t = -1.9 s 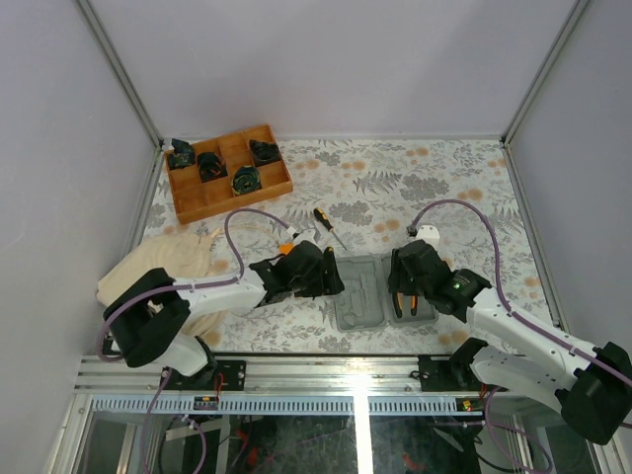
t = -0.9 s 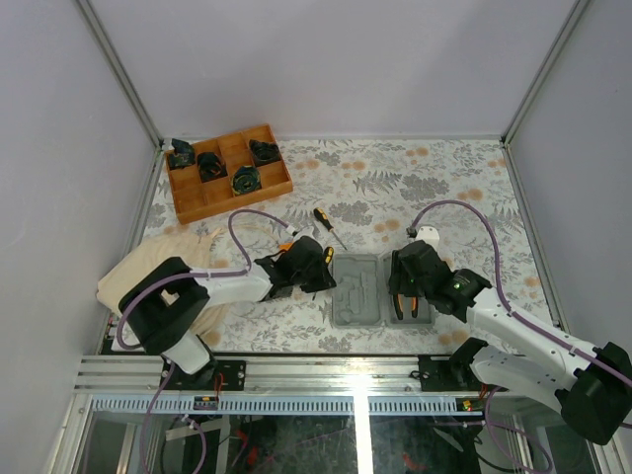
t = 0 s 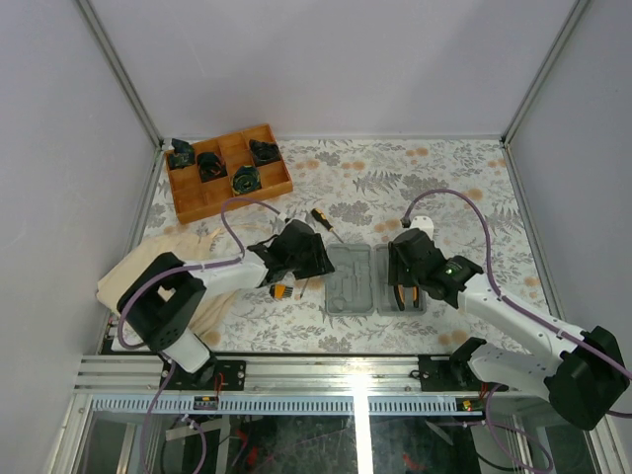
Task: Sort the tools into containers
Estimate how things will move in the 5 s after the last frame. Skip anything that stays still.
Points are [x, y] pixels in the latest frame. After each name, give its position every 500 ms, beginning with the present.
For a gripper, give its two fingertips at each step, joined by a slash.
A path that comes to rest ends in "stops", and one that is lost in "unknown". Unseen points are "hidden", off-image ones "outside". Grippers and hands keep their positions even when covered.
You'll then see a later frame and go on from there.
robot's left gripper: [319, 270]/[332, 266] [307, 242]/[327, 239] [278, 229]/[307, 225] [270, 229]/[299, 225] stops
robot's right gripper: [392, 273]/[412, 272] [394, 271]/[414, 271] [395, 272]/[415, 273] [396, 275]/[415, 276] [395, 276]/[414, 277] [396, 279]/[415, 280] [399, 281]/[418, 281] [397, 278]/[422, 279] [401, 277]/[423, 277] [406, 276]/[420, 276] [417, 283]/[422, 283]

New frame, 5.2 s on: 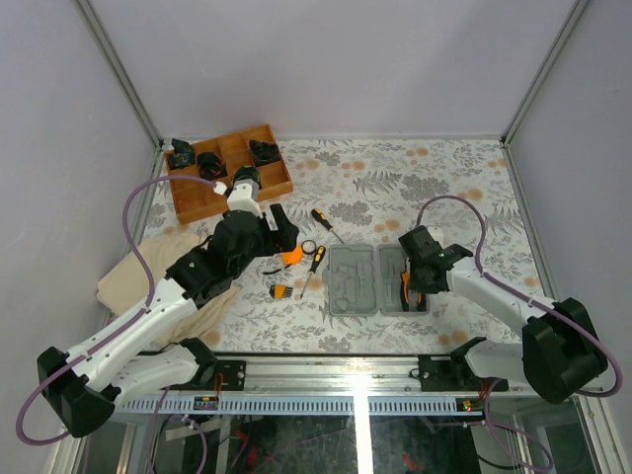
robot's left gripper: [266, 231]/[296, 228] [269, 233]/[298, 230] [270, 234]/[299, 231] [271, 235]/[301, 233] [269, 236]/[299, 232] [267, 237]/[297, 233] [266, 239]/[296, 235] [265, 239]/[295, 235] [260, 242]/[292, 238] [263, 246]/[295, 243] [263, 246]/[295, 244]
robot's right gripper: [420, 289]/[423, 289] [421, 289]/[421, 289] [421, 291]/[421, 291] [420, 291]/[420, 291] [416, 289]/[416, 289] [408, 282]/[416, 283] [394, 284]/[398, 284] [396, 287]/[396, 287] [410, 286]/[413, 286] [415, 297]/[416, 297] [415, 296]/[418, 296]

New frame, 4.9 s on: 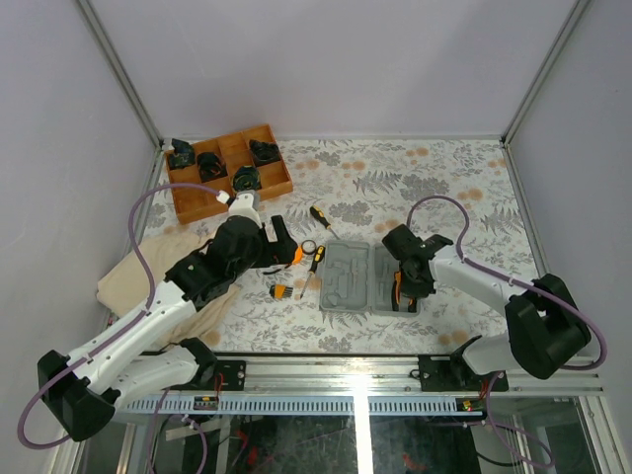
black and yellow screwdriver: [314, 266] [314, 266] [314, 266] [314, 266] [314, 266] [314, 266] [316, 265] [318, 264] [320, 264] [336, 270] [352, 278]
robot's left gripper: [263, 246]/[295, 243] [265, 249]/[299, 246] [269, 260]/[302, 258] [270, 265]/[301, 263] [280, 265]/[306, 263] [298, 272]/[311, 272] [309, 277]/[315, 277] [312, 275]/[313, 275] [306, 268]/[307, 268] [332, 283]/[333, 283] [351, 291]/[351, 291]
robot's right gripper: [415, 297]/[416, 297] [411, 273]/[424, 274] [404, 278]/[417, 280] [391, 285]/[403, 287] [378, 299]/[386, 300] [379, 299]/[384, 300] [380, 300]/[384, 301] [383, 300]/[387, 300] [389, 289]/[394, 290] [369, 269]/[378, 274] [365, 265]/[373, 270]

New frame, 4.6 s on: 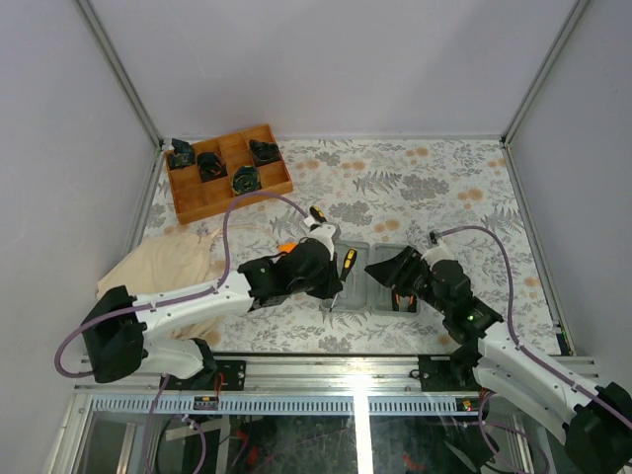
black and yellow screwdriver: [345, 273] [354, 280] [361, 284] [364, 285] [377, 289] [389, 282] [385, 273] [380, 270] stops
robot's left gripper: [341, 285]/[342, 286] [354, 292]/[354, 293] [359, 296]/[359, 296] [353, 294]/[364, 297] [319, 257]/[344, 260] [289, 246]/[318, 245] [276, 242]/[306, 240] [274, 242]/[304, 239] stops
robot's right gripper: [366, 267]/[376, 272] [365, 264]/[373, 270] [365, 264]/[370, 268] [367, 266]/[370, 269] [381, 267]/[388, 270] [389, 260]/[397, 261] [384, 254]/[392, 255] [377, 253]/[385, 253] [376, 254]/[384, 255] [376, 251]/[384, 251] [376, 248]/[388, 250]

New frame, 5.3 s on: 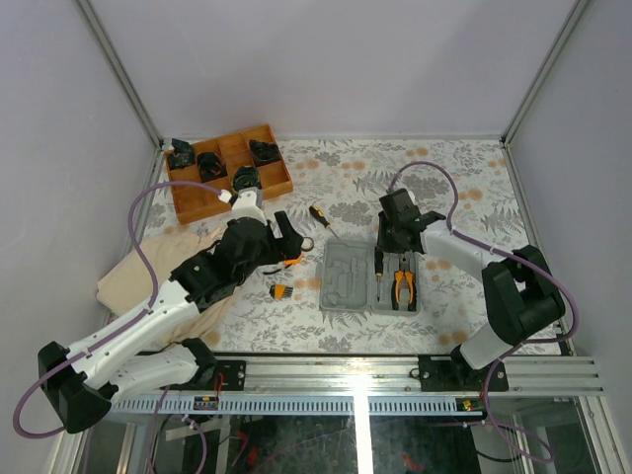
robot's left gripper: [271, 241]/[301, 237] [267, 241]/[298, 236] [267, 241]/[297, 235] [267, 241]/[297, 235] [265, 240]/[296, 234] [264, 239]/[294, 233] [264, 239]/[295, 233] [265, 240]/[295, 233] [266, 241]/[296, 234] [259, 242]/[290, 234] [252, 246]/[284, 237]
robot's right gripper: [380, 247]/[386, 248] [384, 261]/[386, 262] [379, 265]/[381, 265] [379, 267]/[381, 268] [380, 267]/[380, 267] [381, 270]/[381, 270] [381, 270]/[381, 270] [380, 272]/[380, 272] [379, 268]/[380, 268] [366, 240]/[377, 239] [337, 223]/[350, 220]

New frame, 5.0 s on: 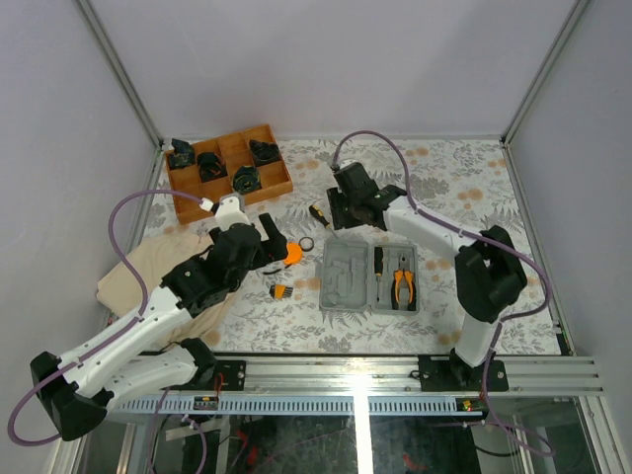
black and yellow screwdriver: [324, 221] [324, 221] [324, 221] [328, 216] [333, 210] [352, 219] [375, 232] [382, 253] [385, 276] [380, 270] [375, 264]
robot's left gripper: [252, 246]/[284, 237] [247, 245]/[280, 236] [246, 245]/[279, 235] [248, 246]/[283, 237] [250, 247]/[285, 239] [250, 247]/[285, 239] [252, 248]/[286, 239] [261, 246]/[295, 241] [314, 269]/[345, 276] [344, 289]/[370, 298] [357, 297]/[369, 301]
robot's right gripper: [335, 223]/[348, 220] [323, 216]/[336, 212] [320, 222]/[331, 216] [324, 222]/[329, 220] [330, 217]/[334, 215] [345, 180]/[350, 178] [372, 229]/[377, 228] [386, 259]/[391, 259] [383, 278]/[386, 280] [374, 270]/[376, 271] [370, 267]/[372, 268]

